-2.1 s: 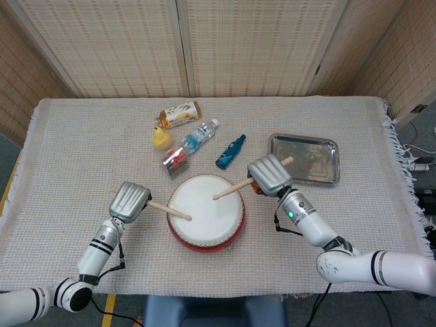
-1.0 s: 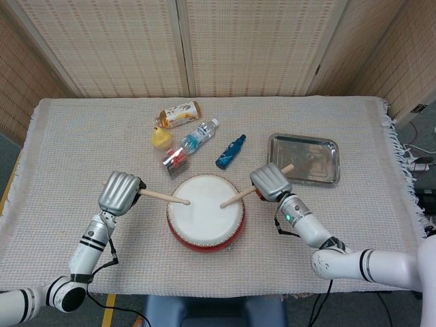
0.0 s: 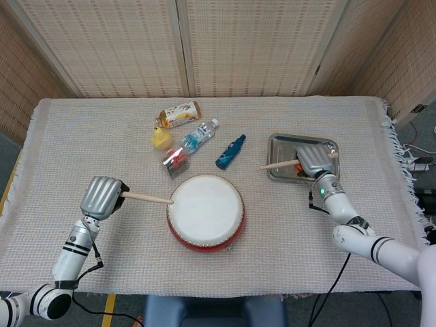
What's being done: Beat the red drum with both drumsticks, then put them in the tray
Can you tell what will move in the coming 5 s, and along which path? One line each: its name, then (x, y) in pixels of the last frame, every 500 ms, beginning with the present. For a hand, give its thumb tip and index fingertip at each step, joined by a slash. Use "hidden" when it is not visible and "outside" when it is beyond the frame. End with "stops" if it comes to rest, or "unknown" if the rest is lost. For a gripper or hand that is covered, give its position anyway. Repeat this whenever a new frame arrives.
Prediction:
wooden drumstick: (298, 161) (301, 163) (301, 169) (300, 172) stops
wooden drumstick: (131, 195) (124, 193) (120, 191) (123, 190) (138, 193) (160, 197) (168, 195) (172, 195) (176, 195) stops
left robot hand: (120, 198)/(126, 190) (113, 196)/(119, 188) (109, 194)/(115, 187) (111, 193)/(117, 186) (126, 195)/(132, 187) (150, 198)/(156, 191) (159, 197)/(164, 189) (163, 197)/(168, 189) (167, 197)/(172, 189) stops
right robot hand: (298, 169)/(298, 164) (300, 172)/(300, 167) (300, 174)/(299, 151) (294, 178)/(289, 140) (276, 186)/(267, 147) (250, 200)/(243, 170) (220, 212)/(216, 189) (203, 211)/(202, 192) (196, 211)/(196, 193) (193, 208)/(194, 195) (189, 204)/(192, 196)

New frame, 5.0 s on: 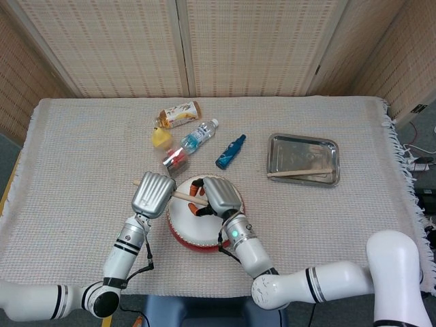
wooden drumstick: (177, 195) (177, 196) (178, 196) (178, 194) (178, 194) (178, 191) (183, 187) (196, 183) (224, 176) (266, 169) (300, 164)
left robot hand: (169, 197)/(174, 189) (170, 197)/(175, 189) (169, 196)/(178, 182) (168, 196)/(183, 171) (166, 196)/(188, 159) (164, 195)/(185, 159) (158, 193)/(177, 156) (146, 190)/(163, 153) (130, 190)/(144, 152) (116, 191)/(128, 153) (110, 190)/(121, 151)
right robot hand: (189, 204)/(192, 196) (189, 204)/(192, 200) (189, 204)/(192, 201) (190, 203)/(193, 200) (191, 203)/(193, 200) (191, 201)/(194, 197) (196, 198)/(199, 194) (208, 193)/(212, 189) (234, 186)/(238, 181) (275, 179)/(279, 173) (308, 174)/(312, 168)

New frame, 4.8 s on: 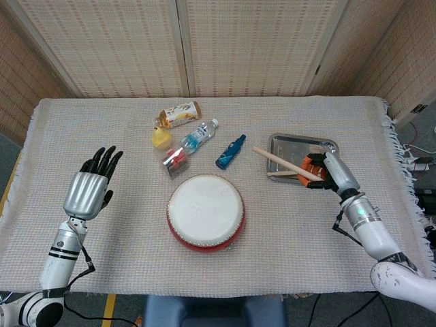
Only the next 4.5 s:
wooden drumstick: (291, 166) (313, 160) (328, 158) (327, 161) (318, 162) (310, 163) (310, 162) (316, 157) (313, 161) (316, 159)
left robot hand: (111, 191)/(122, 152) (109, 190)/(119, 151) (107, 189)/(115, 149) (104, 190)/(112, 150) (100, 190)/(107, 150) (98, 189)/(104, 149) (96, 189)/(101, 149) (93, 189)/(98, 149) (88, 191)/(91, 150) (65, 211)/(63, 169)
right robot hand: (299, 176)/(303, 170) (322, 171)/(326, 166) (334, 169)/(339, 163) (332, 170)/(336, 164) (322, 170)/(326, 164) (315, 171)/(319, 163) (316, 174)/(323, 143) (315, 174)/(323, 137) (334, 167)/(337, 134) (387, 217)/(398, 171)

